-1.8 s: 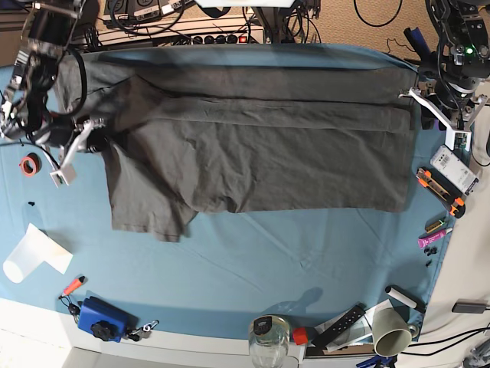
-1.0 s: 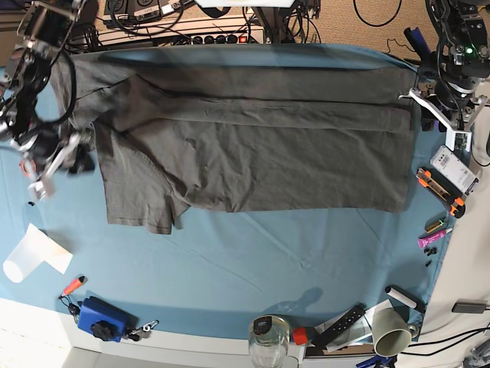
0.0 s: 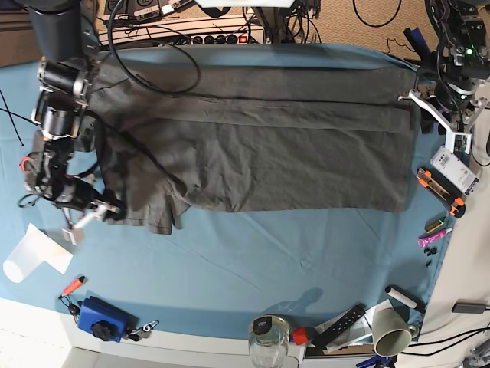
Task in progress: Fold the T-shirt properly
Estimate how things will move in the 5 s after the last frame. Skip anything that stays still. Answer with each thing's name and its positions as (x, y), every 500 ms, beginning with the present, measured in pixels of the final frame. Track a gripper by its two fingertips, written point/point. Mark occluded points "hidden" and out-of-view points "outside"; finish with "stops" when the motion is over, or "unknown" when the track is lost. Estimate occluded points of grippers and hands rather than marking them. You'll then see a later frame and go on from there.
dark grey T-shirt: (236, 139) (236, 139) (236, 139) (236, 139) (236, 139) (235, 140) (233, 141) (231, 140) (229, 133) (227, 123) (228, 117)
robot's left gripper: (439, 135)/(425, 134) (429, 185)/(402, 181) (425, 206)/(403, 209) (410, 199)/(391, 203) (397, 202)/(393, 203) (386, 205)/(385, 205) (392, 210)/(391, 210) (390, 206)/(389, 206) (393, 185)/(392, 185) (392, 170)/(391, 170) (403, 164)/(402, 164)
robot's right gripper: (128, 203)/(119, 200) (147, 204)/(138, 201) (147, 204)/(138, 201) (147, 203)/(138, 201) (143, 202)/(140, 201) (138, 209)/(137, 209) (124, 230)/(123, 230) (128, 213)/(127, 213) (116, 211)/(115, 211) (104, 181)/(104, 181) (94, 166)/(93, 166)

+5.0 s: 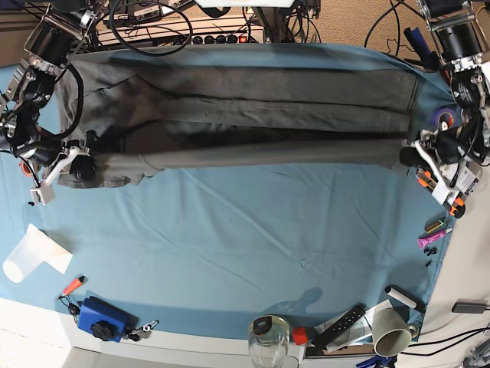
dark grey T-shirt: (228, 117) (228, 113) (226, 108) (225, 105) (227, 105) (224, 103) (220, 103) stops
robot's left gripper: (403, 164)/(402, 164) (402, 153)/(401, 153) (401, 142)/(399, 141) (402, 134)/(400, 133) (417, 146)/(416, 146) (413, 124)/(411, 124) (400, 122)/(398, 121) (405, 121)/(396, 120) (413, 128)/(390, 124) (404, 114)/(383, 114) (386, 106)/(383, 106)
robot's right gripper: (94, 166)/(93, 166) (94, 158)/(93, 158) (90, 142)/(90, 142) (85, 123)/(84, 123) (85, 124)/(85, 124) (85, 123)/(84, 123) (80, 119)/(79, 119) (93, 115)/(88, 116) stops

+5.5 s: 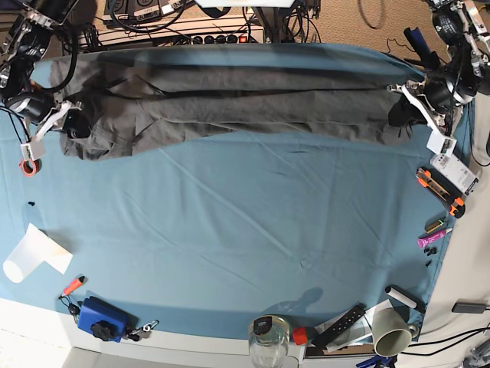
dark grey T-shirt: (219, 105) (208, 106) (187, 103) (172, 103) (168, 103) stops
robot's left gripper: (394, 127)/(391, 126) (358, 133)/(355, 131) (271, 121)/(268, 118) (209, 125)/(207, 121) (190, 117)/(187, 113) (197, 121)/(186, 104) (214, 92)/(211, 89) (231, 80)/(231, 80) (229, 102)/(228, 102) (294, 125)/(293, 125) (339, 135)/(339, 135)
robot's right gripper: (90, 126)/(86, 127) (86, 125)/(81, 126) (86, 123)/(81, 124) (90, 118)/(85, 118) (89, 121)/(84, 121) (89, 122)/(84, 123) (89, 123)/(83, 124) (88, 127)/(83, 127) (31, 141)/(26, 140) (31, 125)/(17, 123) (74, 105)/(62, 105)

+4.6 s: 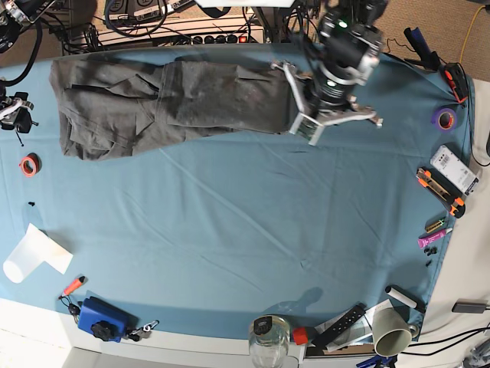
dark grey T-shirt: (166, 102) (166, 102) (166, 102) (160, 104) (145, 109) (131, 115) (123, 117) (128, 117) (136, 115) (148, 114) (160, 113)
robot's left gripper: (308, 130)/(308, 129) (341, 135)/(340, 135) (340, 134)/(339, 134) (340, 134)/(339, 134) (340, 135)/(339, 135) (340, 134)/(339, 134) (344, 131)/(343, 130) (368, 122)/(367, 122) (401, 123)/(400, 123) (397, 117)/(396, 117) (396, 113)/(395, 113)
robot's right gripper: (31, 122)/(18, 120) (79, 106)/(67, 106) (74, 104)/(62, 103) (79, 102)/(67, 101) (91, 103)/(84, 102) (64, 115)/(62, 115) (44, 133)/(42, 133) (59, 146)/(57, 146) (88, 138)/(86, 139) (126, 123)/(124, 124) (191, 95)/(189, 97)

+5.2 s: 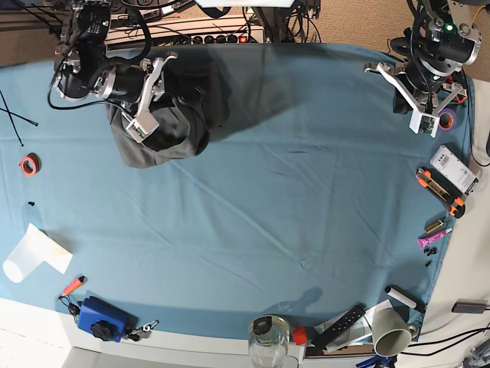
dark grey T-shirt: (165, 113) (177, 111) (189, 109) (193, 105) (192, 99) (195, 94) (196, 94) (201, 96) (204, 96) (205, 94) (208, 102)
robot's left gripper: (396, 114)/(395, 114) (396, 114)/(395, 114) (396, 114)/(395, 114) (395, 110)/(395, 110) (395, 110)/(395, 110) (394, 110)/(393, 110) (390, 111)/(390, 110) (388, 111)/(387, 110) (388, 113)/(387, 113) (385, 112)/(384, 112) (364, 110)/(363, 110)
robot's right gripper: (196, 89)/(194, 91) (198, 85)/(197, 87) (221, 75)/(219, 78) (224, 73)/(222, 77) (222, 59)/(216, 68) (183, 107)/(173, 115) (142, 100)/(131, 105) (177, 74)/(167, 80) (188, 56)/(180, 63) (189, 80)/(181, 88) (182, 96)/(175, 100)

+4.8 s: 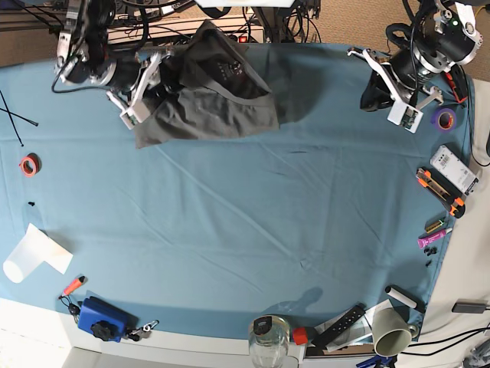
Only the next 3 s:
dark grey T-shirt: (207, 94) (209, 113) (208, 111) (202, 105) stops
robot's left gripper: (363, 110)/(363, 110) (359, 109)/(359, 109) (362, 107)/(361, 107) (399, 108)/(398, 108) (412, 69)/(411, 69) (407, 14)/(407, 14) outside
robot's right gripper: (180, 80)/(172, 85) (184, 100)/(177, 104) (186, 99)/(179, 104) (125, 107)/(125, 107) (107, 56)/(107, 56) outside outside

